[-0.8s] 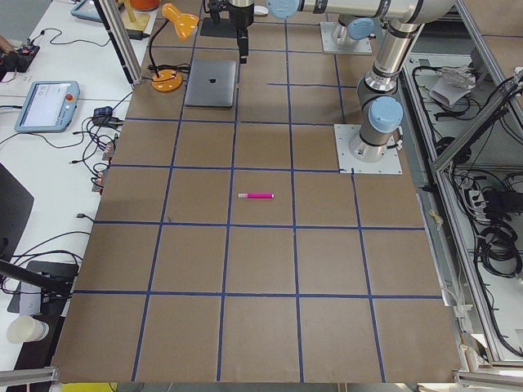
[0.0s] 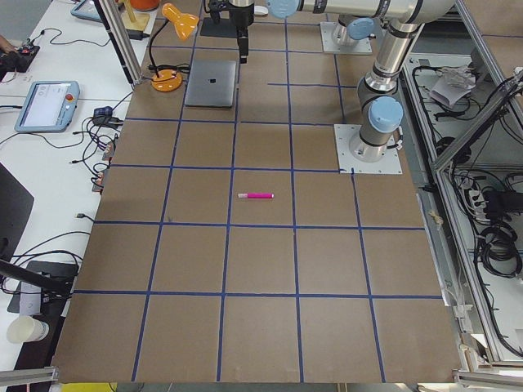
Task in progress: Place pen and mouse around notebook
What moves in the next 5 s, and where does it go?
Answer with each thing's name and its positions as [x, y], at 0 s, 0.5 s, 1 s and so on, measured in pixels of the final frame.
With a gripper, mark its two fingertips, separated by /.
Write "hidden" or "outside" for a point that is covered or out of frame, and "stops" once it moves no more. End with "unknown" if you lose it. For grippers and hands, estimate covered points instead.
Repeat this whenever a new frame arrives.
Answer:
pink pen: [256, 196] [256, 196] [256, 196] [256, 196] [256, 196] [256, 195] [255, 190] [254, 184] [252, 149] [249, 111] [253, 88]
white computer mouse: [258, 11] [258, 11] [258, 11] [258, 11] [258, 11] [258, 11] [258, 10] [258, 9] [243, 12] [226, 15] [218, 20]
right gripper: [244, 64]/[244, 59] [243, 74]/[243, 69] [243, 89]/[243, 83] [250, 147]/[250, 140] [256, 196]/[256, 188] [259, 205]/[259, 194] [259, 196]/[259, 188] [259, 187]/[258, 183] [256, 150]/[254, 147] [253, 110]/[249, 108] [256, 86]/[251, 84]
left gripper: outside outside outside outside outside [257, 13]/[257, 7] [257, 13]/[257, 6] [257, 12]/[257, 6] [242, 16]/[242, 9] [224, 19]/[224, 13] [216, 24]/[216, 18]

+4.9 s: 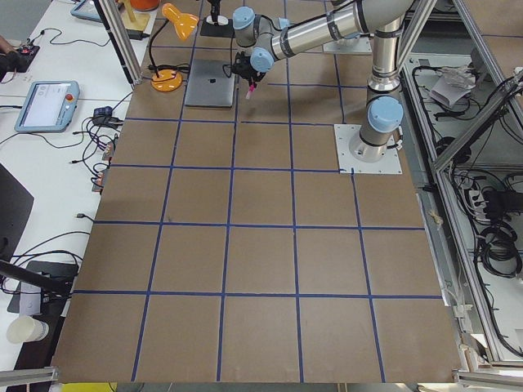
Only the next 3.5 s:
pink pen: [252, 88] [257, 85] [260, 84] stops
right gripper: [255, 87]/[250, 85] [260, 84]/[255, 82] [264, 80]/[259, 79] [266, 77]/[260, 76] [264, 73]/[259, 70] [255, 68]/[254, 64] stops

